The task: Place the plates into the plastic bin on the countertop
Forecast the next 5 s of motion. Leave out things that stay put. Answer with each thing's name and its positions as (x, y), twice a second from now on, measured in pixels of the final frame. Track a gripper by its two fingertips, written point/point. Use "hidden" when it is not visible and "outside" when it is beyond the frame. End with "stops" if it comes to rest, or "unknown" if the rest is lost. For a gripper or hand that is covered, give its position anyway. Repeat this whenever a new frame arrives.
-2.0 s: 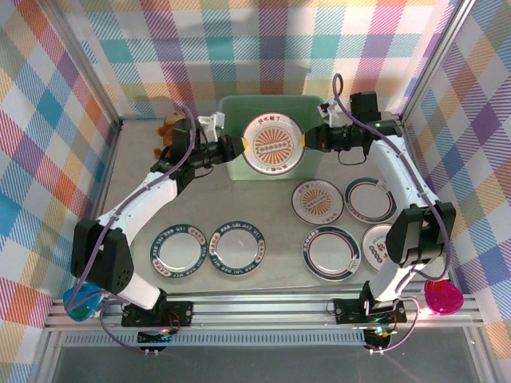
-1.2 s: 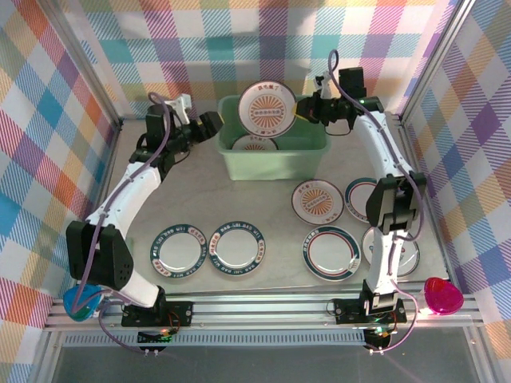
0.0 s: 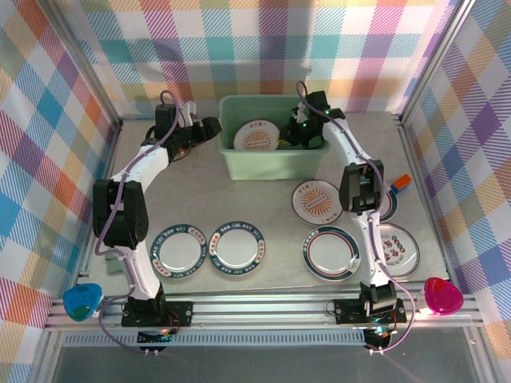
white plate with orange sunburst: (257, 140) (255, 142) (255, 148) (259, 150) stops
robot's left gripper: (209, 133)/(222, 126) (209, 136)/(222, 130) (209, 139)/(222, 132) (207, 141)/(221, 135) (203, 145)/(217, 139) (202, 160)/(217, 155) (236, 182)/(250, 181) (276, 209)/(291, 208) (290, 206)/(305, 204) (291, 204)/(306, 203) (294, 206)/(306, 204)
robot's right gripper: (278, 140)/(279, 140) (276, 142)/(277, 142) (276, 147)/(276, 148) (272, 144)/(281, 150) (269, 135)/(287, 144) (273, 128)/(294, 136) (284, 107)/(307, 111) (310, 144)/(334, 147) (318, 160)/(342, 163) stops

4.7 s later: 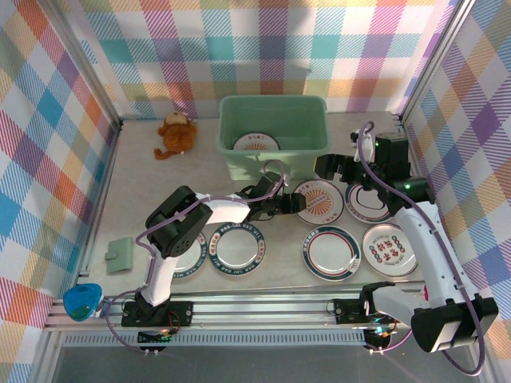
white plate with orange sunburst: (318, 202) (318, 202) (319, 203) (316, 203) (310, 205) (302, 206) (301, 188) (297, 144) (292, 134) (286, 124) (283, 122)
robot's left gripper: (291, 206)/(305, 204) (295, 206)/(305, 204) (295, 207)/(301, 206) (292, 206)/(294, 206) (288, 204)/(288, 204) (279, 201)/(279, 201) (275, 185)/(275, 185) (265, 137)/(266, 137) (256, 126)/(256, 125) stops
robot's right gripper: (318, 163)/(342, 165) (317, 163)/(341, 166) (317, 164)/(341, 167) (317, 165)/(340, 167) (317, 164)/(340, 168) (314, 163)/(336, 168) (317, 159)/(340, 164) (321, 128)/(339, 132) (315, 128)/(326, 132) (313, 127)/(315, 128) (312, 124)/(312, 125)

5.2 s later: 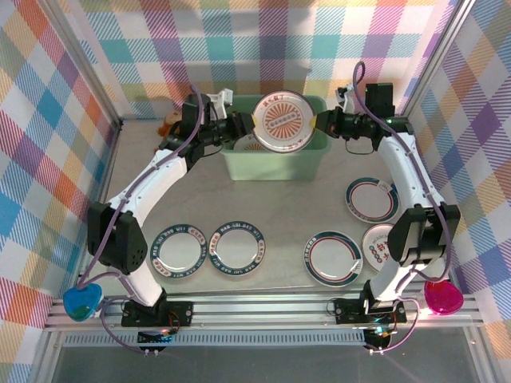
white plate with orange sunburst: (283, 121) (280, 113) (276, 104) (270, 114) (265, 126) (263, 141) (260, 147) (259, 151) stops
robot's left gripper: (254, 123)/(257, 121) (245, 121)/(257, 116) (223, 114)/(238, 107) (205, 108)/(219, 101) (204, 107)/(217, 100) (206, 111)/(218, 105) (206, 120)/(219, 113) (206, 119)/(218, 113) (201, 116)/(214, 110) (197, 131)/(211, 126) (226, 165)/(238, 165)
robot's right gripper: (311, 124)/(312, 124) (309, 116)/(309, 116) (303, 107)/(303, 107) (293, 117)/(294, 117) (288, 125)/(288, 125) (286, 141)/(286, 141) (283, 149)/(283, 149) (276, 148)/(281, 151) (268, 139)/(285, 149) (269, 121)/(289, 129) (288, 117)/(312, 118)

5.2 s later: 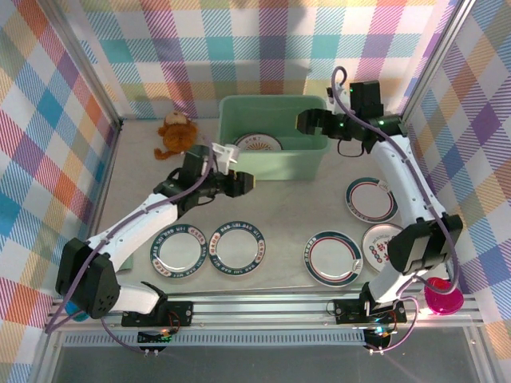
plate with green and red rim: (333, 259) (333, 259) (333, 259) (333, 259) (333, 259) (333, 258) (332, 258) (331, 258) (327, 247) (315, 235) (316, 235)
robot's left gripper: (244, 177)/(255, 180) (286, 208)/(295, 213) (299, 217)/(311, 222) (305, 227)/(316, 232) (310, 235)/(321, 239) (311, 238)/(319, 242) (311, 237)/(316, 240) (312, 237)/(315, 239) (305, 227)/(306, 228) (291, 220)/(292, 220) (291, 221)/(298, 223)
robot's right gripper: (299, 123)/(323, 126) (316, 148)/(341, 152) (327, 157)/(353, 160) (324, 158)/(349, 162) (322, 163)/(347, 167) (323, 165)/(348, 169) (322, 167)/(347, 170) stops

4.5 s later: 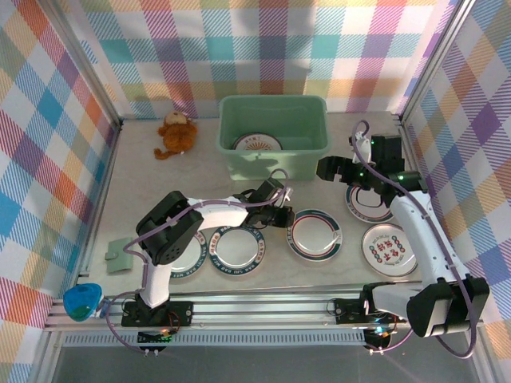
plate with green and red rim: (315, 235) (316, 235) (317, 235) (314, 230) (316, 185) (303, 140) (285, 104) (287, 100) (287, 98) (283, 104) (273, 103)
robot's left gripper: (291, 219)/(292, 220) (291, 222)/(298, 223) (294, 224)/(297, 224) (295, 214)/(296, 214) (297, 177)/(297, 177) (271, 122)/(272, 122) (255, 103)/(256, 103) (257, 100)/(257, 100) (257, 100)/(257, 99) (252, 108)/(259, 105) (222, 111)/(238, 105)
robot's right gripper: (320, 167)/(344, 171) (319, 167)/(343, 171) (319, 167)/(343, 171) (319, 166)/(344, 170) (329, 146)/(356, 148) (331, 112)/(354, 112) (319, 116)/(333, 118) (315, 112)/(324, 115) (314, 108)/(316, 109) (311, 111)/(312, 111) (299, 108)/(299, 108)

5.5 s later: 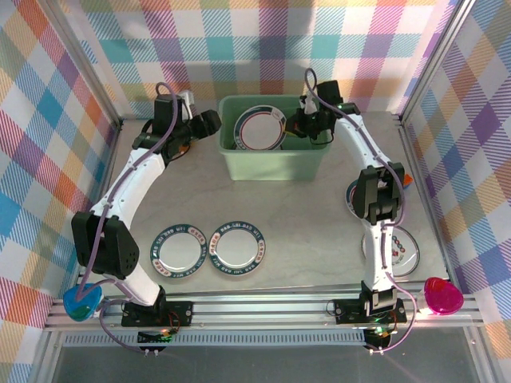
plate with green and red rim: (260, 128) (257, 139) (258, 145) (258, 149) (258, 152) (258, 154) (259, 158) (260, 166) (262, 170) stops
green plastic bin: (273, 137) (273, 137) (273, 137) (273, 137) (273, 138) (274, 141) (276, 146) (279, 156) (280, 160) stops
robot's left gripper: (199, 125)/(216, 119) (192, 141)/(209, 135) (194, 142)/(211, 136) (198, 144)/(215, 138) (207, 141)/(223, 135) (218, 151)/(234, 146) (210, 145)/(227, 141) (213, 146)/(229, 142) (228, 148)/(243, 147) (228, 154)/(237, 153) (221, 162)/(228, 161)
robot's right gripper: (285, 130)/(285, 130) (280, 140)/(280, 140) (279, 145)/(280, 145) (273, 140)/(286, 148) (272, 136)/(290, 143) (270, 150)/(285, 153) (271, 160)/(284, 162) (276, 174)/(287, 175) (276, 156)/(290, 157) (318, 129)/(340, 135) (356, 154)/(378, 169)

